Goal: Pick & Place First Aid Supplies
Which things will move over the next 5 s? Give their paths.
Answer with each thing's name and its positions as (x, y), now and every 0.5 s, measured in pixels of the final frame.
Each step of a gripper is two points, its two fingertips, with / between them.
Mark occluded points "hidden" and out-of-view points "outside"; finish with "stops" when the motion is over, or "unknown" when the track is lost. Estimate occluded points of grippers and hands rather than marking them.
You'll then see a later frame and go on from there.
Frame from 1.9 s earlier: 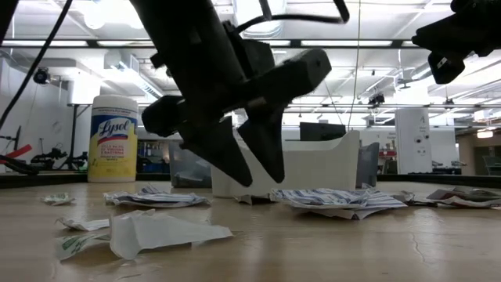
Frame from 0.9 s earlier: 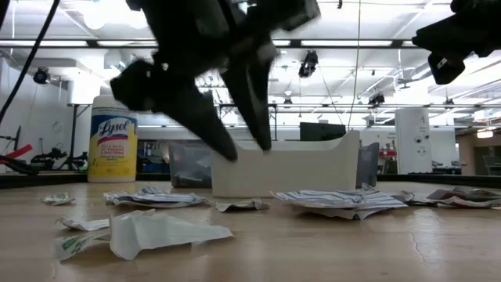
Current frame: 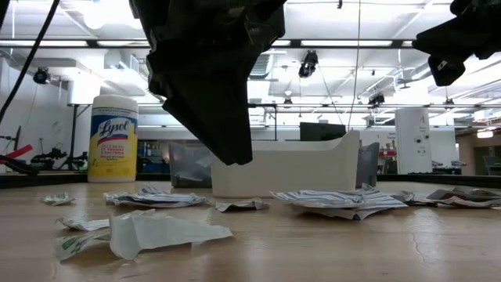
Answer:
small white first aid packet: (242, 205) (242, 205) (244, 206) (244, 208) (239, 210) (247, 213) (240, 213) (234, 214) (236, 215) (232, 214) (216, 212)
robot's left gripper: (229, 162)/(244, 161) (242, 177)/(259, 177) (239, 210)/(257, 215) (238, 220)/(251, 222) (225, 229)/(231, 230) (247, 223)/(247, 223) (236, 225)/(238, 225) (241, 198)/(257, 194) (242, 212)/(257, 210) (210, 253)/(223, 252) (213, 250)/(214, 250)

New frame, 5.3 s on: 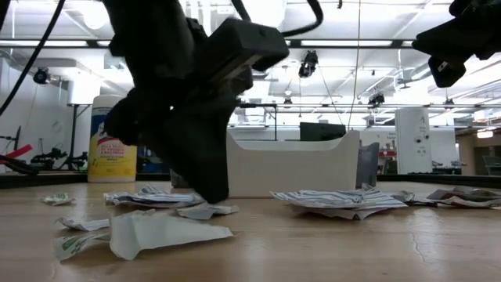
small white first aid packet: (207, 211) (206, 210) (206, 210) (206, 210) (206, 210) (207, 211) (206, 208) (213, 201) (222, 168) (232, 119) (243, 69)
robot's left gripper: (218, 201)/(223, 200) (240, 185)/(257, 177) (235, 170)/(254, 161) (219, 171)/(237, 165) (223, 204)/(242, 199) (184, 266)/(199, 268) outside (221, 204)/(221, 204) (302, 79)/(302, 79) outside (256, 41)/(256, 41)

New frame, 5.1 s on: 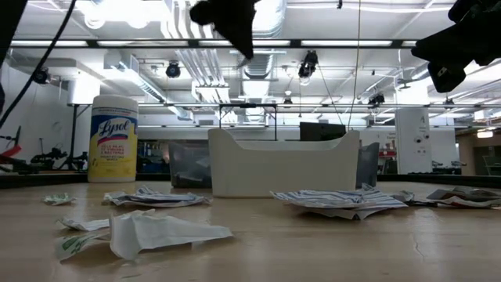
robot's left gripper: (250, 56)/(250, 56) (230, 120)/(230, 120) (211, 158)/(211, 158) (213, 159)/(213, 158) (211, 130)/(216, 127) (215, 52)/(221, 43) (203, 7)/outside outside (201, 8)/outside (141, 1)/outside (113, 15)/outside
robot's right gripper: (416, 48)/(413, 52) (416, 48)/(413, 52) (416, 48)/(412, 52) (416, 48)/(412, 52) (416, 48)/(413, 52) (416, 47)/(413, 51) (432, 20)/(427, 25) (442, 13)/(436, 19) outside outside outside

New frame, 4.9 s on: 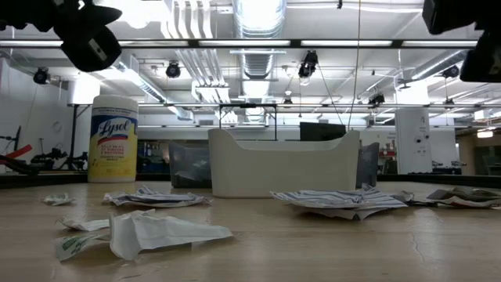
wrapped bandage: hidden hidden hidden hidden hidden hidden hidden (385, 60) (358, 41) (314, 41) (287, 72)
pile of crumpled paper packets: (468, 197) (468, 197) (468, 197) (468, 197) (468, 197) (467, 198) (461, 198) (455, 199) stops
robot's left gripper: (118, 10)/outside (109, 12)/outside (103, 15)/outside (101, 14)/outside (98, 12)/outside (98, 12)/outside (98, 12)/outside (99, 13)/outside (131, 34)/(121, 17) (145, 46)/(141, 33) (145, 46)/(140, 31)
robot's right gripper: outside outside outside outside outside outside (486, 177)/(487, 177) (444, 106)/(444, 106) (355, 32)/(355, 32) (309, 37)/(309, 37) (286, 65)/(286, 65)

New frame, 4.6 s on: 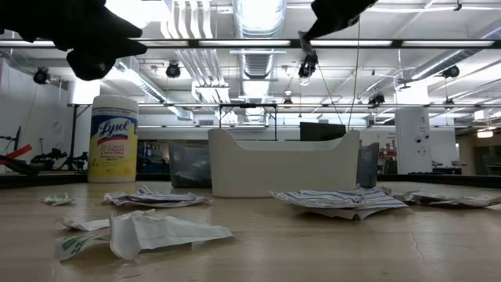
wrapped bandage: (305, 43) (282, 79) (266, 121) hidden hidden hidden hidden hidden hidden hidden hidden
robot's left gripper: (145, 47)/(141, 33) (147, 45)/(142, 31) (149, 45)/(143, 30) (153, 54)/(148, 40) (154, 55)/(150, 42) (154, 55)/(150, 42) (154, 55)/(150, 42) (152, 63)/(147, 50) (149, 71)/(144, 60) (144, 77)/(137, 66) (137, 73)/(128, 61)
robot's right gripper: (304, 38)/(304, 38) (279, 74)/(279, 74) (264, 118)/(264, 118) (265, 147)/(265, 147) (267, 159)/(267, 159) (269, 161)/(269, 161) (271, 162)/(270, 162) (285, 101)/(284, 103) (320, 35)/(319, 36) (397, 26)/(397, 27) (480, 98)/(480, 98)

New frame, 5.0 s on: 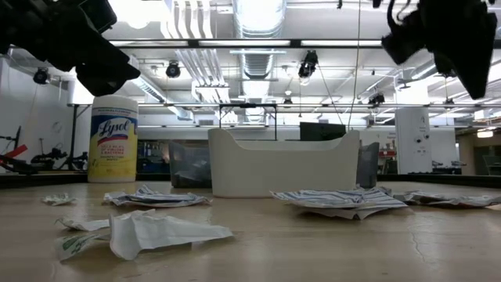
wrapped bandage: hidden hidden hidden hidden hidden hidden hidden (450, 133) (346, 49) (304, 62) (278, 100)
robot's left gripper: (137, 73)/(128, 61) (134, 71)/(124, 59) (134, 71)/(124, 59) (128, 67)/(116, 54) (129, 67)/(116, 55) (129, 67)/(116, 55) (129, 67)/(116, 55) (129, 67)/(116, 55) (129, 67)/(117, 55) (132, 70)/(121, 57) (132, 70)/(121, 57)
robot's right gripper: (480, 98)/(480, 98) outside outside outside outside outside outside (442, 122)/(442, 122) (330, 34)/(330, 34) (293, 42)/(293, 42) (273, 95)/(273, 95)

